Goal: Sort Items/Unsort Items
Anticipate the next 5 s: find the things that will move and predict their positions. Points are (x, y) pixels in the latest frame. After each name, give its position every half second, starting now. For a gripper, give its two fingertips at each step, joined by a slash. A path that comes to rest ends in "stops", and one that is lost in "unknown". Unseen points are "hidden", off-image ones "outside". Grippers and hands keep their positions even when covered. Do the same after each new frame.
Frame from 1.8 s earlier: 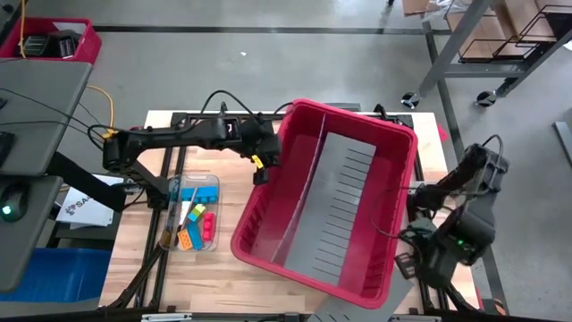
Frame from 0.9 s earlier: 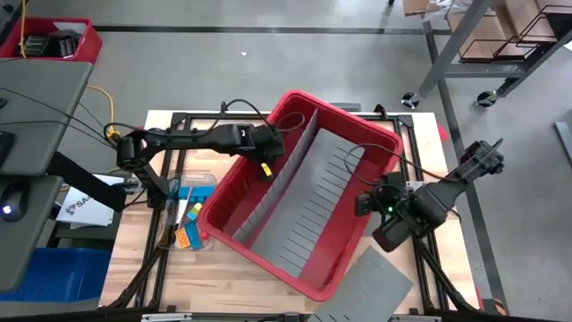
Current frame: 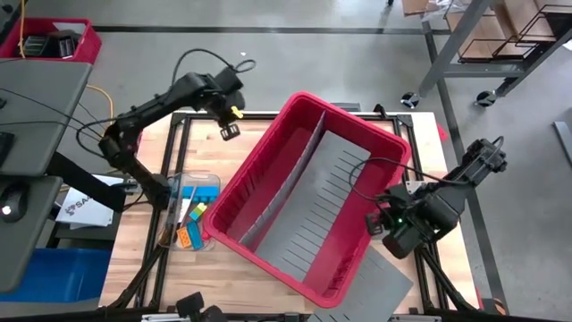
large red plastic bin: (308, 198) (308, 198) (307, 197) (310, 198) (318, 200) (339, 182) (352, 170) (354, 165) stops
gray slotted divider: (313, 206) (313, 206) (311, 205) (317, 206) (329, 210) (351, 189) (372, 183) stops
gray slotted divider: (285, 182) (285, 182) (283, 182) (285, 184) (288, 183) (307, 188) (320, 190) stops
robot's left gripper: (232, 123)/(232, 123) (236, 144)/(236, 144) (232, 163)/(232, 163) (241, 180)/(241, 180) (251, 173)/(251, 173) (240, 189)/(240, 189) (261, 203)/(261, 203) (234, 201)/(234, 201) (279, 167)/(279, 167) (325, 139)/(326, 139) (340, 139)/(344, 135)
robot's right gripper: (380, 220)/(380, 220) (382, 223)/(382, 223) (378, 230)/(378, 230) (373, 210)/(373, 210) (369, 209)/(369, 209) (367, 158)/(367, 158) (348, 138)/(348, 138) (346, 139)/(346, 139) (346, 139)/(346, 139) (346, 132)/(346, 132) (344, 126)/(344, 126)

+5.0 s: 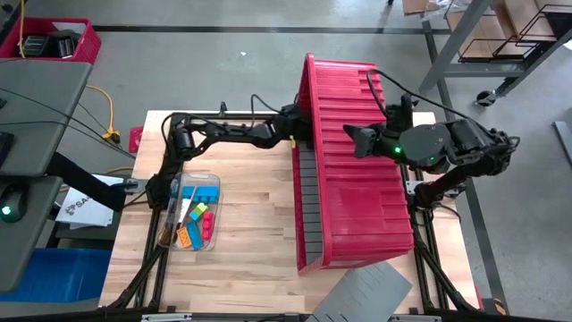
large red plastic bin: (353, 165) (353, 165) (356, 165) (359, 164) (359, 164) (359, 164) (359, 164) (359, 164) (363, 163) (372, 163) (375, 163)
gray slotted divider: (375, 181) (375, 181) hidden hidden hidden hidden hidden hidden hidden hidden (394, 167)
gray slotted divider: (317, 188) (317, 188) (321, 186) (324, 186) (324, 186) (324, 186) (324, 186) (324, 186) (328, 185) (337, 183) (340, 176)
robot's left gripper: (340, 139)/(344, 135) (334, 139)/(342, 135) (350, 141)/(357, 136) (359, 135)/(362, 128) (361, 114)/(361, 114) (343, 137)/(343, 137) (349, 151)/(349, 151) (362, 150)/(362, 150) (359, 146)/(359, 146) (373, 136)/(373, 136) (376, 134)/(376, 134)
robot's right gripper: (344, 126)/(344, 126) (342, 122)/(342, 122) (330, 116)/(330, 116) (318, 108)/(318, 108) (319, 108)/(319, 108) (331, 104)/(331, 104) (330, 106)/(330, 106) (326, 100)/(326, 100) (318, 103)/(318, 103) (319, 101)/(319, 101) (322, 99)/(322, 99)

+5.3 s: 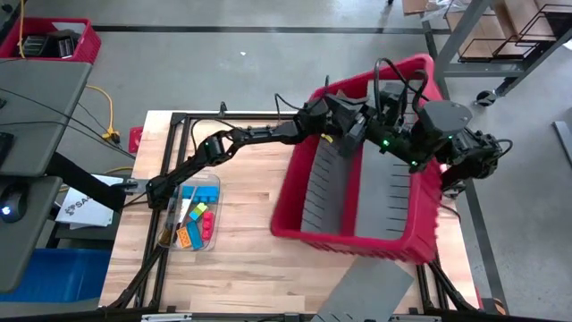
large red plastic bin: (364, 163) (343, 170) (326, 176) stops
gray slotted divider: (386, 161) (364, 164) (346, 165) (342, 162) (341, 161) (341, 160) (341, 160) (338, 157) (333, 149) (336, 125) (362, 72)
gray slotted divider: (329, 168) (304, 175) (284, 180) stops
robot's left gripper: (375, 130)/(375, 130) (363, 133)/(363, 133) (334, 115)/(334, 115) (261, 84)/(261, 84) (244, 82)/(244, 82) (246, 85)/(246, 85) (246, 81)/(246, 81) (253, 80)/(253, 80) (254, 81)/(254, 81) (240, 50)/(242, 52) (246, 25)/(241, 31)
robot's right gripper: (327, 96)/(327, 95) (329, 99)/(329, 99) (360, 109)/(360, 109) (371, 110)/(380, 106) (385, 101)/(403, 107) (389, 110)/(406, 115) (385, 104)/(400, 109) (368, 104)/(380, 109) (359, 102)/(365, 104) (359, 80)/(359, 80) (412, 24)/(412, 24)

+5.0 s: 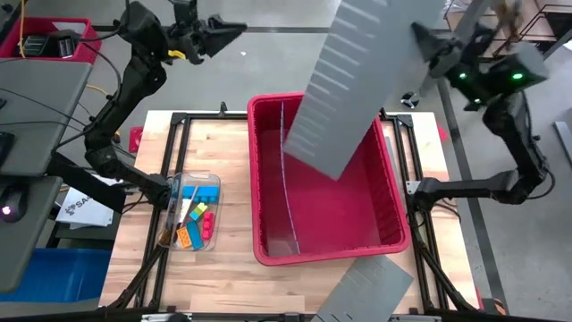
gray slotted divider: (362, 72) (392, 52) (387, 43) (391, 43) (390, 43) (388, 44) (381, 44) (378, 45) (370, 45) (362, 45) (355, 45)
robot's left gripper: (246, 25)/(241, 31) (269, 84)/(266, 94) (312, 125)/(309, 135) (331, 146)/(330, 155) (339, 145)/(338, 156) (339, 141)/(338, 153) (342, 140)/(340, 153) (341, 139)/(341, 145) (332, 137)/(332, 138) (278, 112)/(278, 112) (246, 78)/(246, 78)
robot's right gripper: (412, 24)/(412, 24) outside outside outside outside outside outside outside outside (414, 1)/(414, 1) (395, 56)/(395, 56)

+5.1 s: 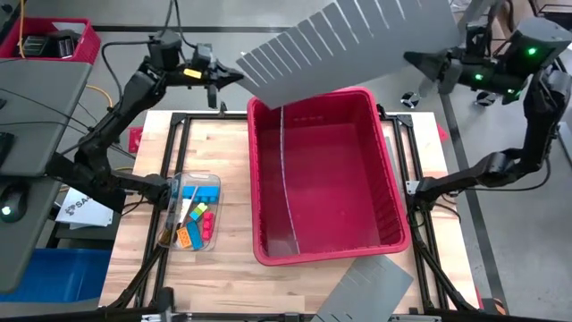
gray slotted divider: (353, 45) (338, 43) (320, 46) (305, 65) (290, 84) (281, 96) (276, 99) (270, 103) stops
robot's left gripper: (242, 74)/(242, 74) (226, 62)/(226, 62) (220, 69)/(220, 69) (215, 76)/(215, 76) (209, 101)/(209, 101) (212, 96)/(212, 96) (205, 96)/(205, 96) stops
robot's right gripper: (394, 61)/(394, 61) (395, 66)/(396, 65) (394, 69)/(396, 65) (389, 87)/(392, 81) (383, 96)/(386, 90) (374, 106)/(377, 100) (361, 88)/(365, 84) (360, 95)/(363, 91) (350, 93)/(352, 88) (347, 84)/(350, 79) (334, 92)/(336, 88)

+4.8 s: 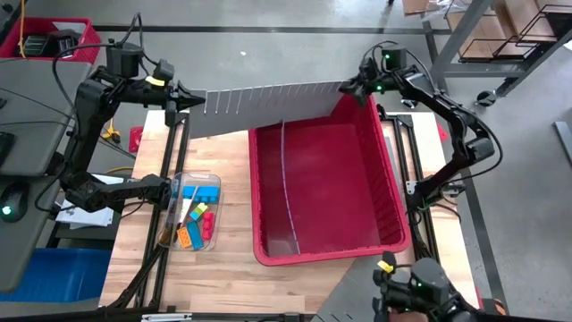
gray slotted divider: (267, 107) (271, 104) (306, 105) (328, 130) (340, 154) (360, 159) (363, 160) (366, 161) (365, 150) (368, 159) (374, 148)
robot's left gripper: (206, 101)/(206, 101) (204, 92)/(204, 92) (231, 58)/(231, 58) (301, 63)/(301, 63) (338, 78)/(338, 78) (351, 88)/(351, 88) (350, 86)/(350, 86) (357, 89)/(357, 89) (357, 76)/(357, 76) (356, 91)/(356, 92) (355, 76)/(355, 76)
robot's right gripper: (337, 90)/(339, 85) (334, 104)/(334, 103) (354, 129)/(354, 129) (357, 171)/(357, 171) (345, 208)/(345, 208) (372, 215)/(372, 215) (378, 223)/(378, 223) (372, 214)/(372, 214) (361, 194)/(361, 194) (364, 210)/(364, 210) (362, 211)/(362, 211)

